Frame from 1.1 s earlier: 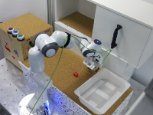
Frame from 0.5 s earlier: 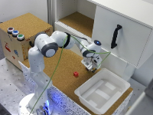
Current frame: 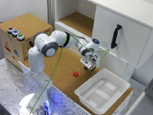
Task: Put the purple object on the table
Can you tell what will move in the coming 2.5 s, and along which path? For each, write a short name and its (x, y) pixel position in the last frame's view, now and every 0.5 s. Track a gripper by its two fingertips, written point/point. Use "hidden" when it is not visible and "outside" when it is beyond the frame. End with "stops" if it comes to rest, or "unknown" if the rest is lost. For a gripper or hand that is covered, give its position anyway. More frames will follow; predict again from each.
gripper: (90, 66)/(88, 64) (92, 67)/(86, 63) (92, 67)/(86, 62) (92, 67)/(86, 62) (94, 64)/(86, 60) (92, 66)/(85, 62)

